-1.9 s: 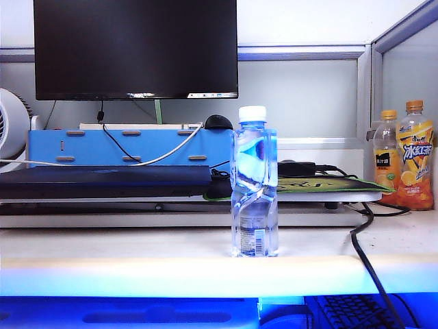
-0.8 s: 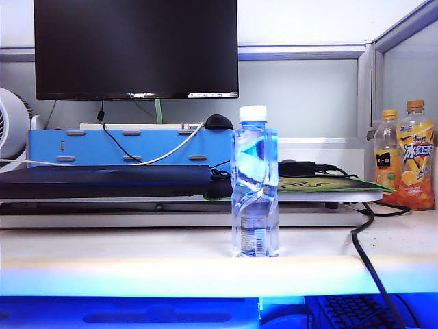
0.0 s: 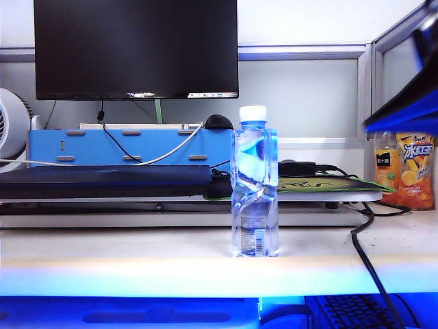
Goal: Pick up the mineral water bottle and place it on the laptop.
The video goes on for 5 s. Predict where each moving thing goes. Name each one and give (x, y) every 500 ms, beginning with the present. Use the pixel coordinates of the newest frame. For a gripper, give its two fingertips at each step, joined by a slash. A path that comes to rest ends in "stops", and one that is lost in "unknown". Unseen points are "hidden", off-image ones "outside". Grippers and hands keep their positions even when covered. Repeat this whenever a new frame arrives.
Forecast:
clear mineral water bottle with white cap: (255, 183) (255, 183) (255, 183) (255, 183) (255, 183) (235, 118) (202, 73) (149, 98) (148, 114) (154, 119) (157, 120)
robot's right gripper: (368, 122)/(370, 126) (286, 137)/(339, 161) (269, 138)/(318, 139) (230, 168)/(275, 169) (217, 184)/(261, 183) (232, 182)/(252, 181) (191, 55)/(209, 59) (130, 97)/(148, 99) (138, 122)/(156, 121) (123, 113)/(163, 109) (131, 44)/(164, 44)

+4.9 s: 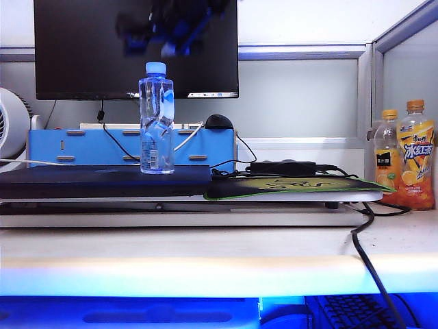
robot's right gripper: (126, 52)/(164, 52) outside outside outside outside outside outside outside stops

